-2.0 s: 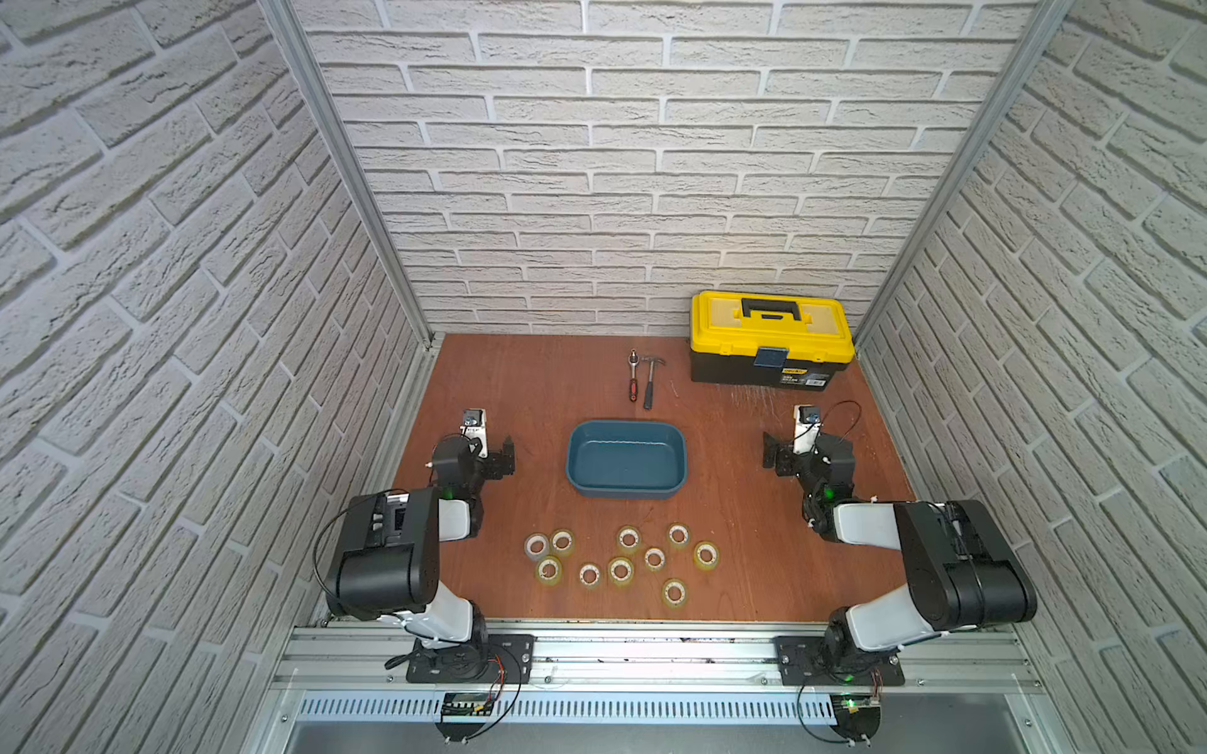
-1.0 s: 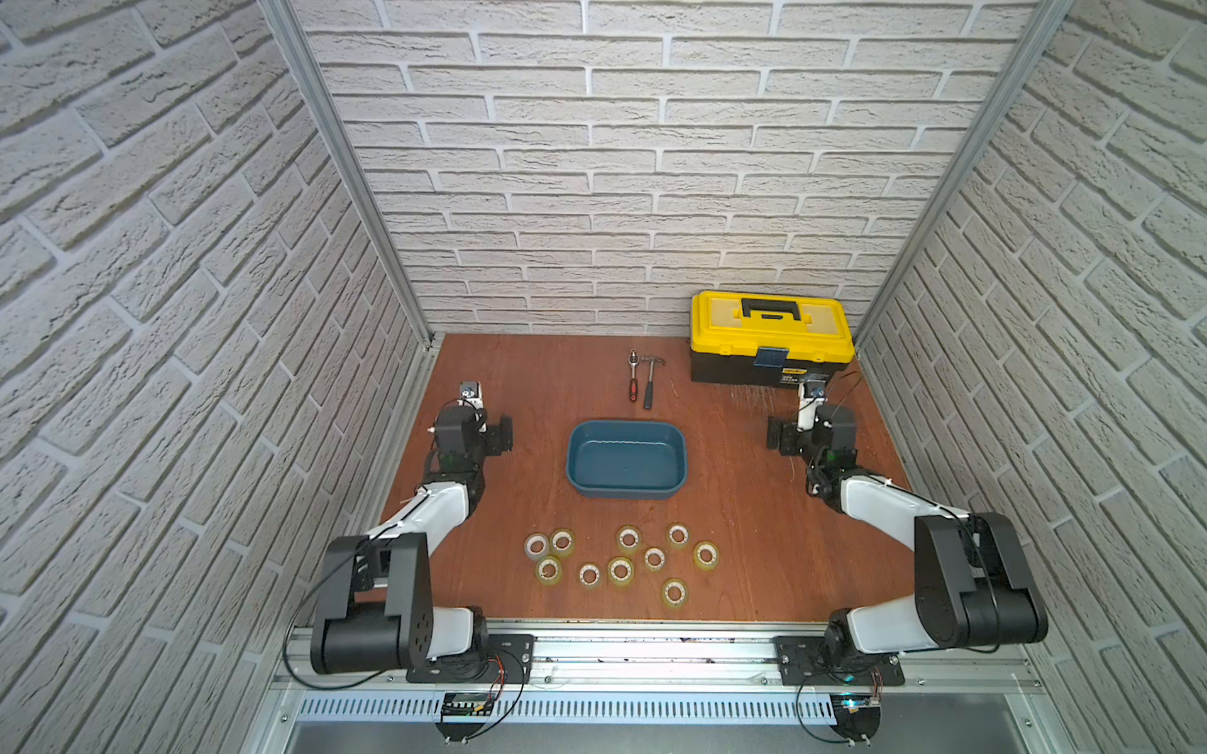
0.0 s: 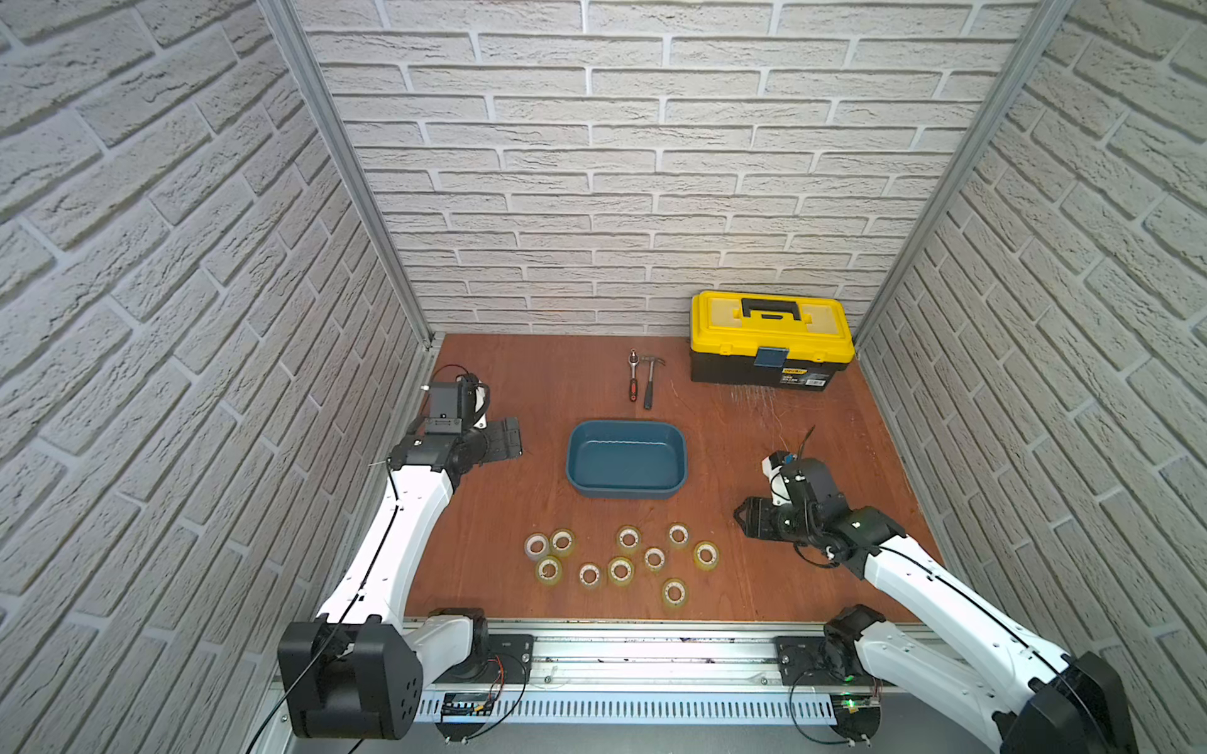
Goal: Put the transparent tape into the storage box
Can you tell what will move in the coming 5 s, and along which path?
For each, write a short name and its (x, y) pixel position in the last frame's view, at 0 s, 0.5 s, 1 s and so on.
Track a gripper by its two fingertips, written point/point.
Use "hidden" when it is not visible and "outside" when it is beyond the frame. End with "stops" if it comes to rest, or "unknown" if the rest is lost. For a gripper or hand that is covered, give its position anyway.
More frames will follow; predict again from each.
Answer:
transparent tape roll: (705, 556) (705, 556) (705, 556) (705, 556) (706, 551) (702, 513) (660, 476) (614, 461) (595, 460) stops
robot's left gripper: (470, 444)/(517, 432) (472, 444)/(518, 432) (474, 443)/(520, 432) (474, 441)/(520, 430) (475, 441)/(521, 431) (477, 441)/(523, 431) (484, 413)/(529, 407) (477, 412)/(522, 405) (475, 412)/(521, 405) (475, 412)/(520, 404) (490, 412)/(536, 410)
robot's right gripper: (735, 515)/(762, 518) (720, 544)/(741, 545) (708, 555)/(729, 553) (705, 556)/(722, 554) (711, 558)/(719, 557) (712, 512)/(720, 511) (669, 475)/(677, 473) (615, 454)/(621, 451) (597, 452)/(603, 450) (591, 450)/(606, 446) (613, 424)/(628, 420)

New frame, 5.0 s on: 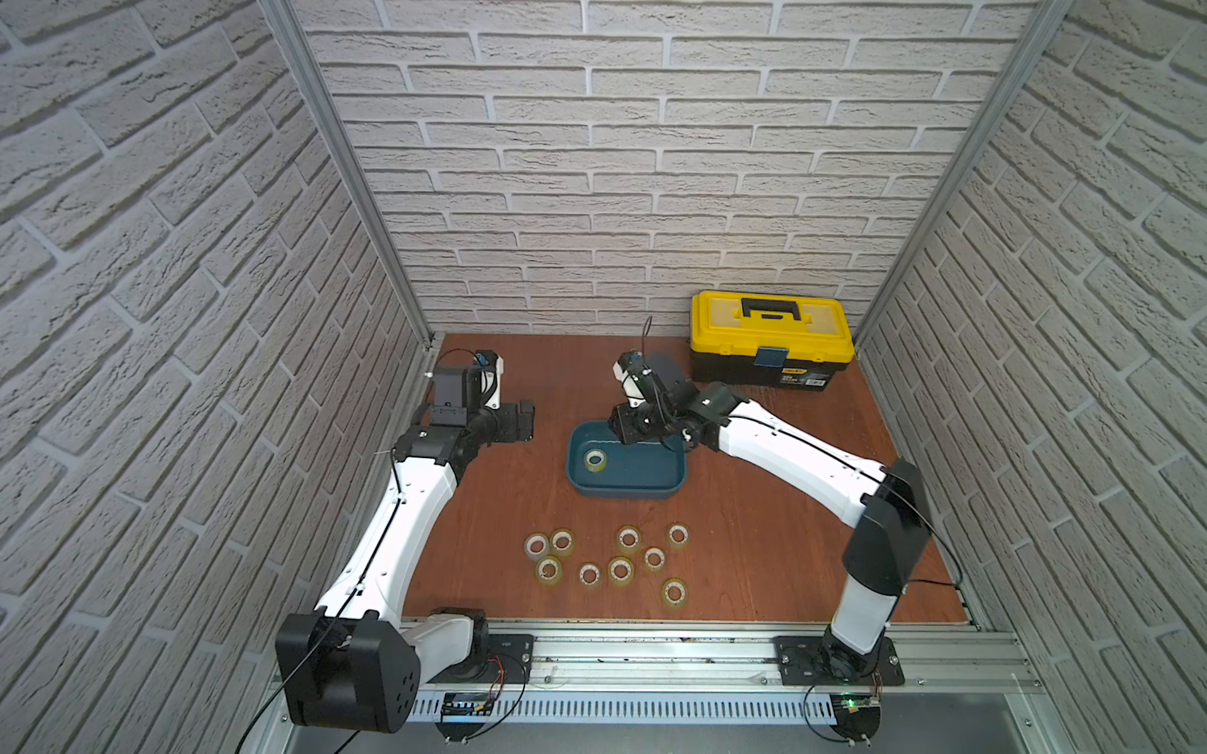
transparent tape roll: (677, 535) (677, 535) (677, 535) (677, 535) (681, 535) (685, 539) (696, 530) (713, 531) (703, 519) (671, 494) (637, 467)
robot's right gripper: (610, 425)/(625, 421) (680, 482)/(696, 477) (691, 515)/(705, 512) (682, 529)/(696, 526) (680, 536)/(695, 533) (685, 536)/(690, 535) (701, 527)/(706, 526) (720, 535)/(725, 534) (709, 519)/(714, 517) (675, 490)/(680, 488) (642, 462)/(647, 461)

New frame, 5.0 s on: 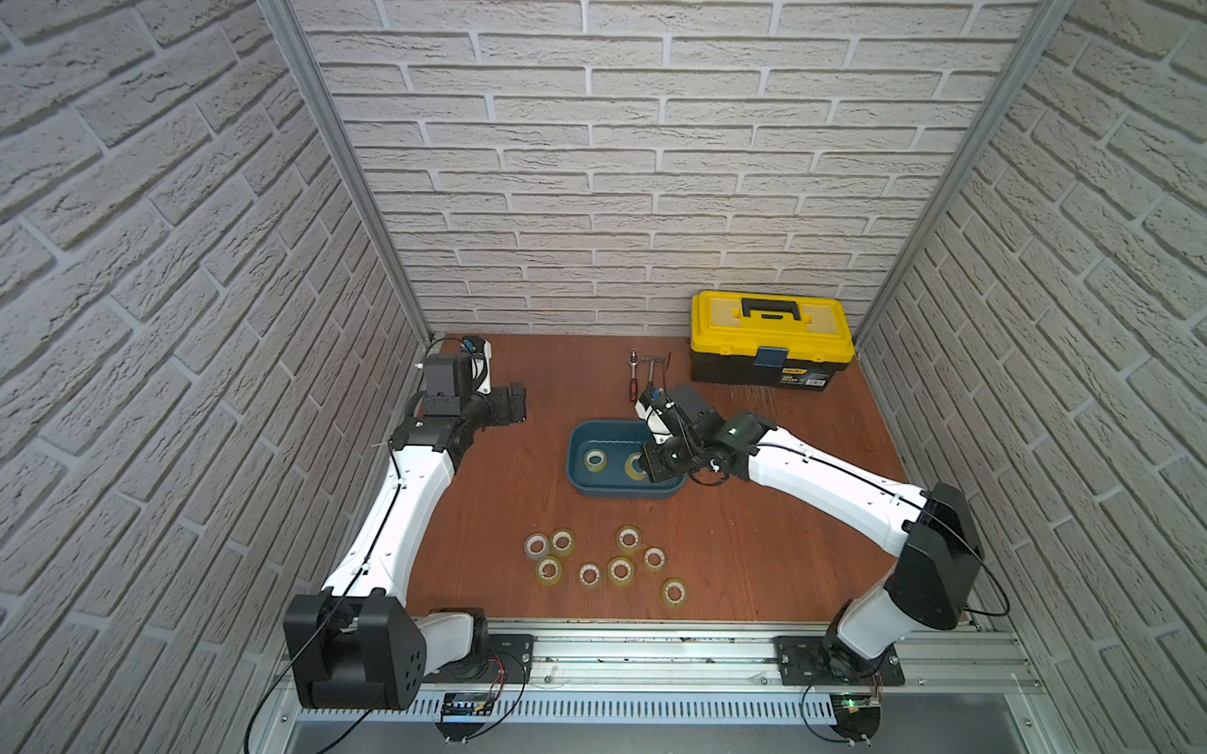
robot's left gripper: (478, 396)/(523, 390) (488, 401)/(533, 397) (491, 402)/(537, 399) (491, 401)/(537, 398) (490, 400)/(536, 398) (492, 401)/(538, 398) (498, 404)/(542, 401) (510, 412)/(552, 407) (528, 420)/(569, 416) stops
robot's right gripper: (642, 463)/(647, 461) (639, 463)/(644, 461) (635, 463)/(640, 461) (625, 456)/(629, 454) (608, 456)/(625, 452) (622, 436)/(640, 431) (669, 508)/(684, 502) (693, 549)/(708, 542) (682, 578)/(698, 570) (676, 590)/(692, 581) (670, 583)/(676, 580)

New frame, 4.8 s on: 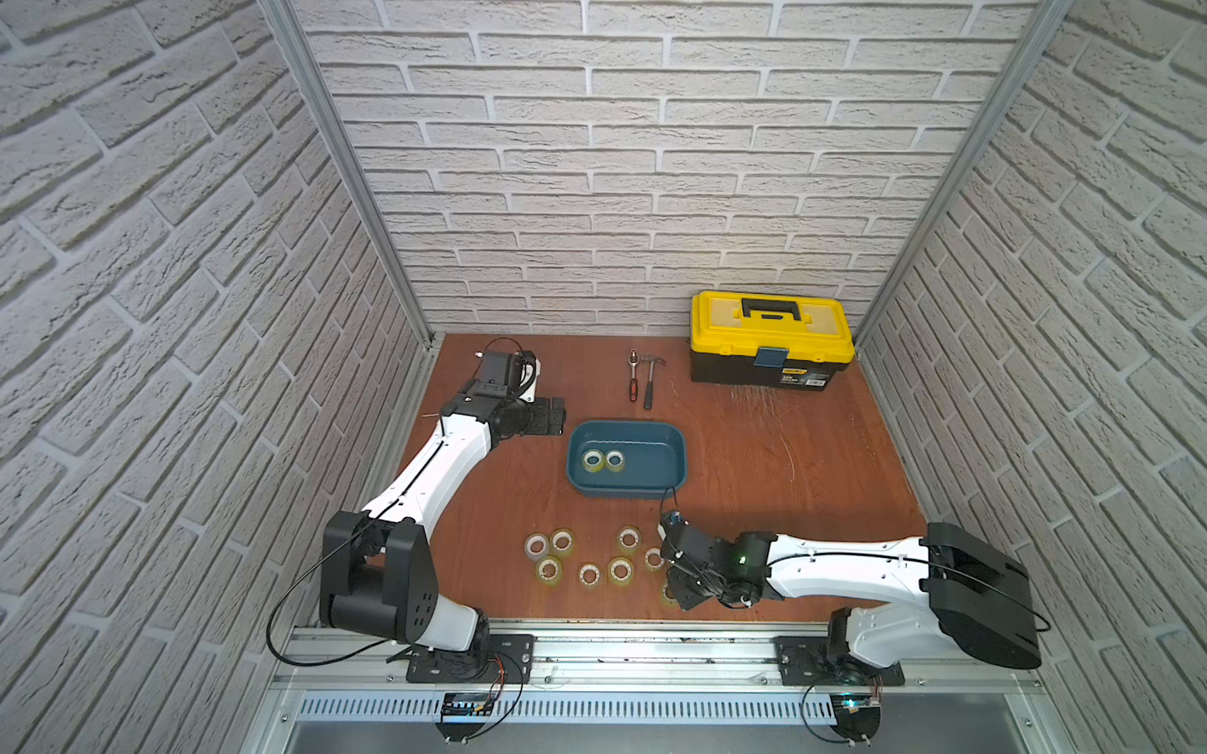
transparent tape roll: (673, 594) (675, 573) (657, 544) (652, 521) (686, 518) (689, 514) (690, 511) (696, 511) (714, 505) (693, 488) (662, 469)
robot's left gripper: (523, 417)/(565, 414) (521, 409)/(564, 407) (520, 404)/(564, 404) (518, 409)/(561, 408) (515, 411)/(559, 409) (513, 410)/(557, 408) (515, 409)/(559, 408) (514, 408)/(559, 408) (514, 407)/(559, 407) (497, 405)/(538, 395) (500, 402)/(542, 393)
robot's right gripper: (671, 587)/(682, 580) (683, 568)/(687, 566) (663, 505)/(666, 503) (644, 458)/(645, 457) (648, 460)/(657, 457) (698, 508)/(723, 503) (689, 509)/(712, 507) (695, 510)/(708, 509) (720, 514)/(727, 514) (682, 442)/(689, 441) (651, 454)/(656, 453)

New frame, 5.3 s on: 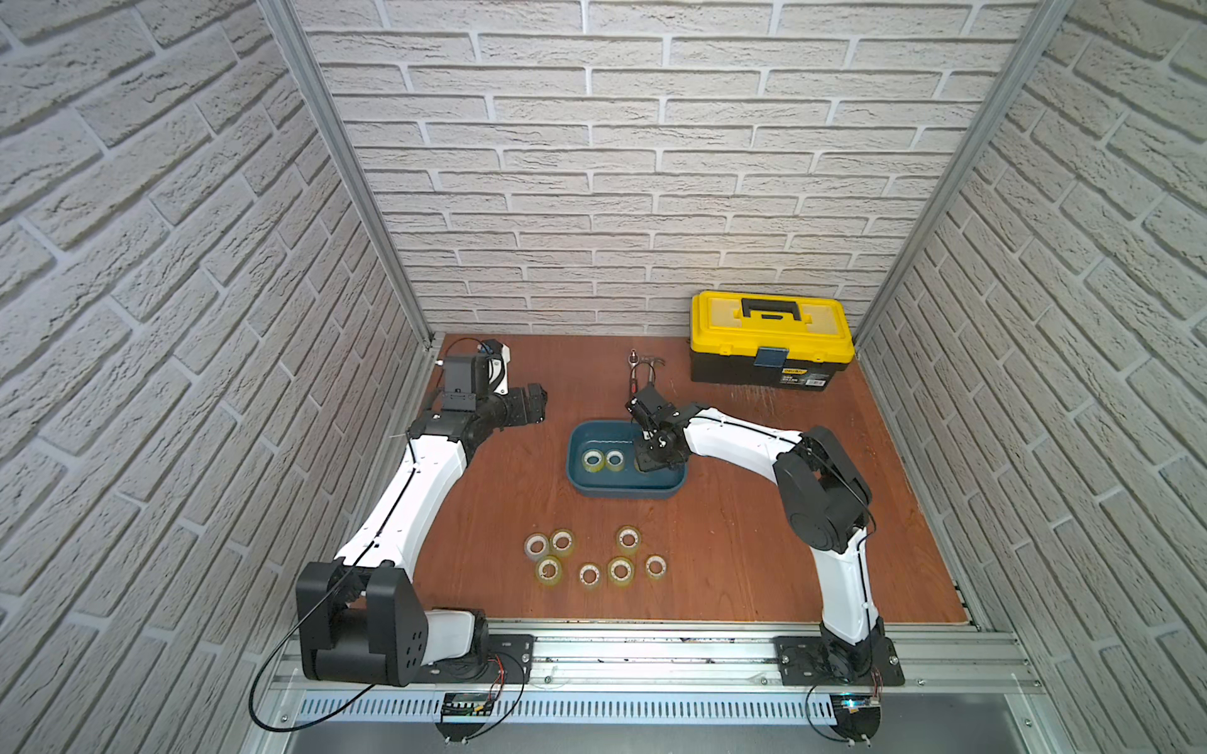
transparent tape roll: (656, 565) (656, 565) (656, 565) (656, 565) (656, 565) (656, 565) (658, 565) (661, 564) (650, 503) (643, 464) (648, 462)
robot's left gripper: (504, 402)/(546, 394) (509, 402)/(551, 396) (519, 415)/(562, 412) (518, 415)/(561, 414) (516, 416)/(560, 415) stops
robot's right gripper: (649, 459)/(655, 458) (626, 450)/(641, 447) (650, 445)/(665, 440) (679, 528)/(692, 520) (668, 551)/(681, 544) (656, 552)/(670, 544) (656, 561)/(670, 553) (659, 557)/(664, 554) (657, 488)/(663, 485) (648, 459)/(653, 457) (657, 463)/(662, 460)

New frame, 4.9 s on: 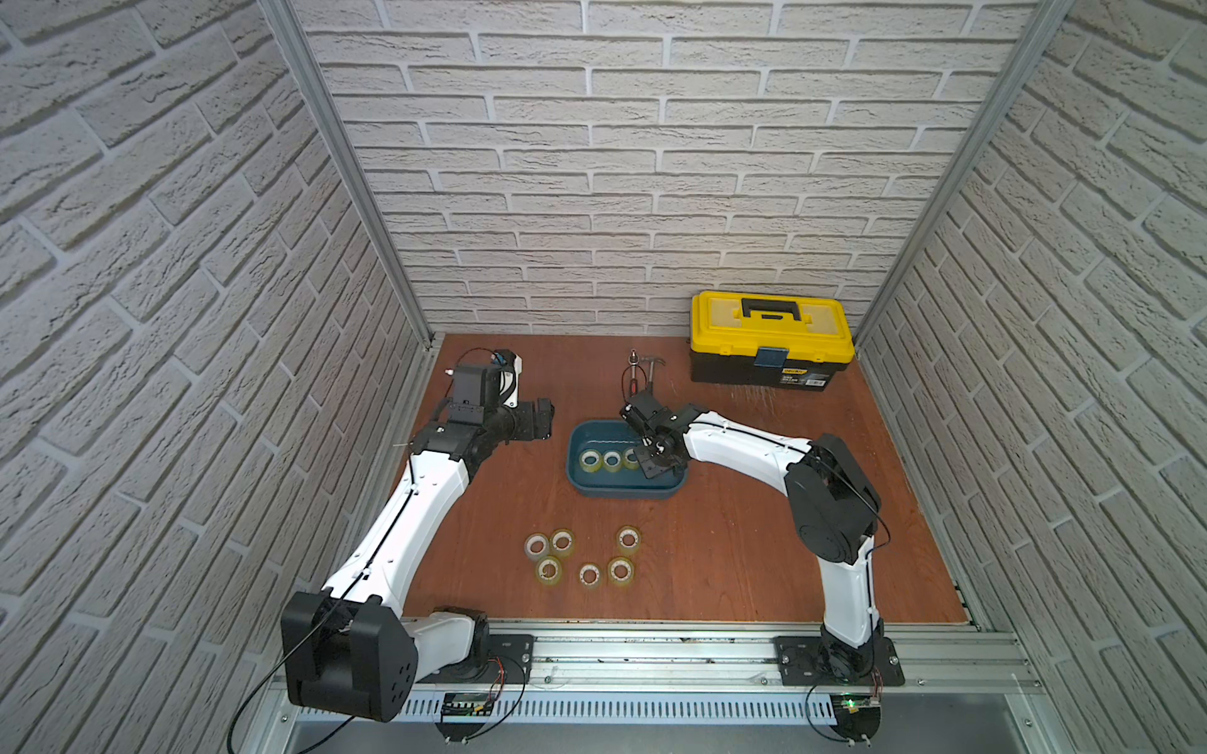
transparent tape roll: (628, 539) (628, 539) (628, 539) (628, 539) (628, 539) (628, 539) (628, 539) (632, 540) (647, 545) (645, 509) (636, 481)
robot's right gripper: (657, 461)/(661, 459) (648, 452)/(662, 445) (644, 439)/(663, 432) (671, 470)/(693, 460) (666, 517)/(696, 504) (632, 546)/(664, 531) (629, 533)/(656, 522) (630, 539)/(651, 530) (650, 540)/(657, 537) (654, 508)/(661, 505) (637, 462)/(644, 460)

